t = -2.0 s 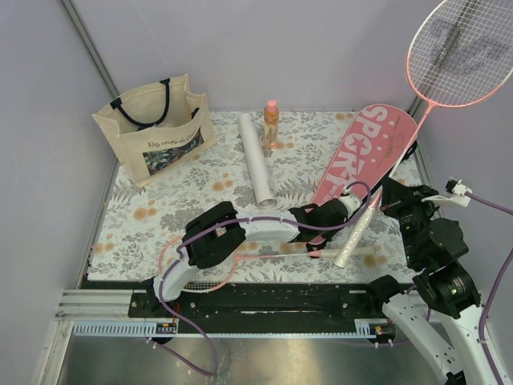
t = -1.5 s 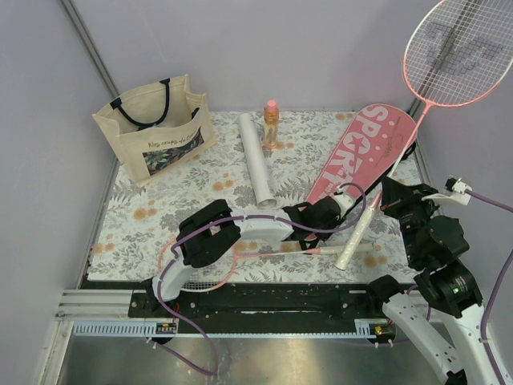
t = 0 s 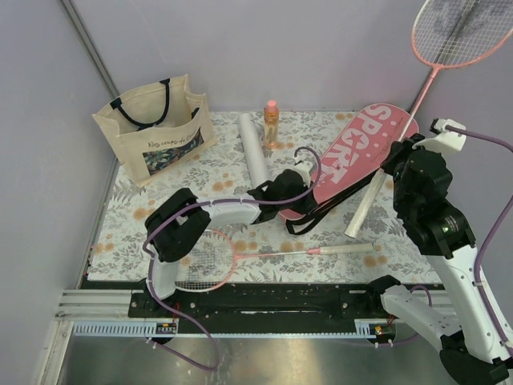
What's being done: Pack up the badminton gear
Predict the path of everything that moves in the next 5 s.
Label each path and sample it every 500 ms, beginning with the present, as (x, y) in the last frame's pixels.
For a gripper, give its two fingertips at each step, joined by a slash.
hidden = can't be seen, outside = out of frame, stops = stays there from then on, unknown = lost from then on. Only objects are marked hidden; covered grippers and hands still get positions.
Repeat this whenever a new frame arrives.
pink badminton racket: (415, 111) (413, 138) (411, 165) (410, 192) (418, 184) (420, 182) (419, 181) (397, 192) (391, 197) stops
robot's left gripper: (317, 205)/(317, 205) (322, 202)/(322, 202) (321, 201)/(324, 202) (320, 215)/(329, 224) (316, 210)/(325, 220) (317, 212)/(324, 219) (321, 218)/(321, 218) (324, 209)/(324, 209) (319, 217)/(319, 217) stops
robot's right gripper: (397, 143)/(397, 143) (386, 204)/(386, 204) (382, 224)/(382, 224) (388, 221)/(388, 221) (395, 214)/(395, 214) (396, 213)/(396, 213) (396, 212)/(396, 212) (380, 218)/(380, 218) (375, 224)/(375, 224) (375, 223)/(375, 223) (373, 221)/(373, 221)

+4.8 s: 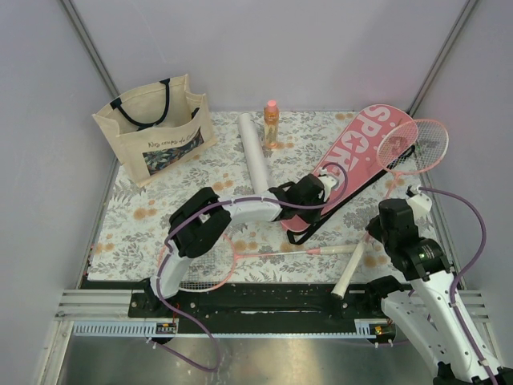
pink badminton racket: (389, 194) (385, 198) (383, 203) (388, 205) (393, 207) (385, 210) (369, 207) (351, 195) (345, 182) (342, 176) hidden
pink racket cover: (355, 164) (357, 162) (357, 160) (357, 160) (356, 160) (354, 160) (352, 162) (347, 165) (344, 167) stops
robot's left gripper: (319, 218)/(319, 218) (320, 216)/(320, 216) (325, 201)/(325, 201) (325, 200)/(325, 200) (322, 199)/(322, 199) (319, 202)/(319, 202) (322, 206)/(322, 206) (323, 214)/(323, 214) (321, 220)/(321, 220) (324, 216)/(324, 216) (322, 215)/(322, 215)
robot's right gripper: (374, 221)/(374, 221) (370, 223)/(370, 223) (370, 225)/(370, 225) (368, 230)/(368, 230) (377, 228)/(377, 228) (371, 233)/(371, 233) (355, 229)/(355, 229) (343, 219)/(343, 219) (339, 196)/(339, 196) (339, 184)/(339, 184) (332, 180)/(332, 180)

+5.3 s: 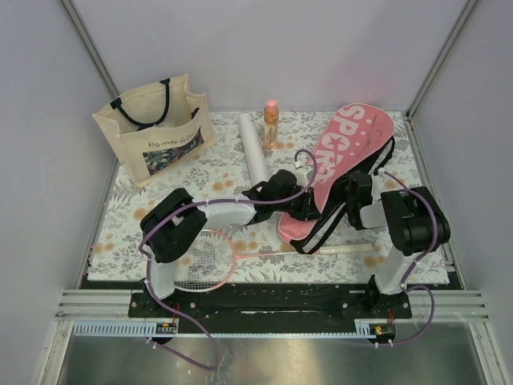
pink badminton racket: (256, 255) (256, 255) (256, 255) (256, 255) (256, 255) (256, 255) (256, 255) (243, 237) (239, 219) (243, 211) (243, 197)
robot's left gripper: (319, 216)/(321, 217) (305, 206)/(318, 210) (246, 186)/(266, 183) (191, 199)/(213, 187) (176, 198)/(199, 184) (163, 202)/(185, 183) (163, 212)/(184, 191) (168, 219)/(190, 201) (168, 207)/(190, 194) (178, 207)/(199, 196) (181, 196)/(201, 187)
robot's right gripper: (331, 175)/(334, 181) (337, 181)/(345, 191) (316, 194)/(328, 195) (267, 246)/(274, 236) (247, 257)/(252, 246) (246, 259)/(249, 252) (243, 251)/(243, 251) (233, 235)/(233, 235) (235, 215)/(235, 215) (242, 206)/(242, 206) (244, 198)/(244, 198)

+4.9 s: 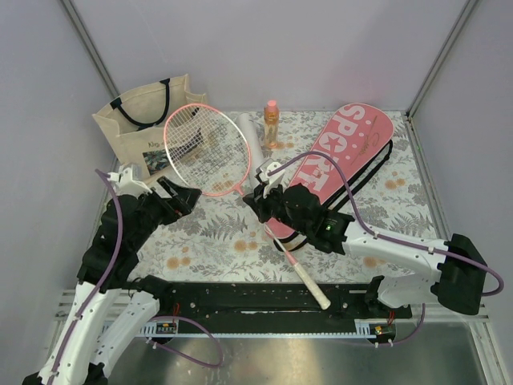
pink badminton racket: (244, 197) (239, 198) (260, 196) (298, 192) (340, 194) (356, 214) (362, 231) (360, 239) (352, 235) (343, 227) (336, 210)
robot's left gripper: (180, 199)/(200, 189) (203, 177)/(204, 176) (202, 176)/(212, 175) (194, 179)/(216, 182) (234, 191)/(255, 199) (280, 212)/(298, 229) (297, 210)/(312, 227) (304, 220)/(304, 220) (305, 215)/(305, 215) (306, 218)/(306, 218) (305, 223)/(305, 223)
robot's right gripper: (245, 197)/(245, 197) (236, 205)/(239, 202) (243, 210)/(243, 210) (279, 162)/(279, 162) (340, 182)/(340, 182) (373, 223)/(373, 223) (371, 226)/(371, 226) (363, 229)/(363, 229) (356, 227)/(356, 227) (343, 216)/(343, 216) (336, 200)/(336, 200)

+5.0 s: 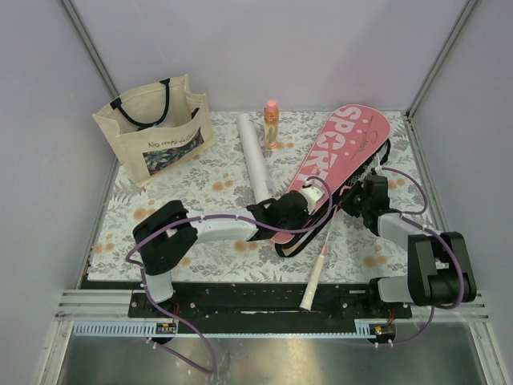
pink badminton racket: (336, 209) (335, 194) (330, 184) (328, 179) (326, 181) hidden hidden hidden hidden hidden hidden
pink racket cover: (333, 168) (326, 170) (321, 170) (322, 172) (320, 177) (314, 180) (304, 184) (304, 184) (305, 183) (343, 165) (335, 141)
robot's left gripper: (305, 223)/(305, 223) (305, 227)/(305, 227) (302, 230)/(302, 230) (308, 235)/(308, 235) (308, 239)/(308, 239) (306, 241)/(307, 241) (305, 250)/(310, 252) (304, 250)/(311, 254) (301, 249)/(309, 253) (285, 193)/(300, 198) (214, 162)/(233, 158)
robot's right gripper: (336, 200)/(336, 200) (330, 181)/(330, 181) (326, 170)/(326, 170) (330, 162)/(330, 162) (326, 165)/(326, 165) (325, 165)/(328, 170) (329, 171)/(339, 182) (322, 179)/(334, 190) (325, 183)/(325, 183) (344, 149)/(344, 149) (339, 132)/(339, 132)

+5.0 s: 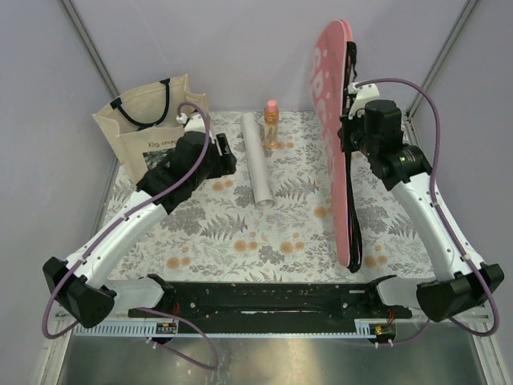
pink racket cover: (338, 140) (259, 156) (256, 201) (250, 225) (250, 224) (252, 225) (252, 228) (256, 232) (257, 234) stops
robot's left gripper: (215, 162)/(234, 159) (144, 160)/(163, 142) (117, 176)/(132, 147) (142, 212)/(156, 185) (143, 206)/(155, 180) (149, 223)/(160, 199) (153, 218)/(157, 210) (155, 218)/(156, 215) (156, 221)/(157, 218) stops
robot's right gripper: (340, 132)/(340, 132) (292, 153)/(292, 153) (270, 197)/(270, 197) (262, 224)/(262, 224) (256, 214)/(256, 214) (261, 227)/(261, 227) (251, 232)/(255, 223) (201, 230)/(209, 210) (197, 228)/(200, 220) (198, 233)/(201, 227) (196, 240)/(196, 240)

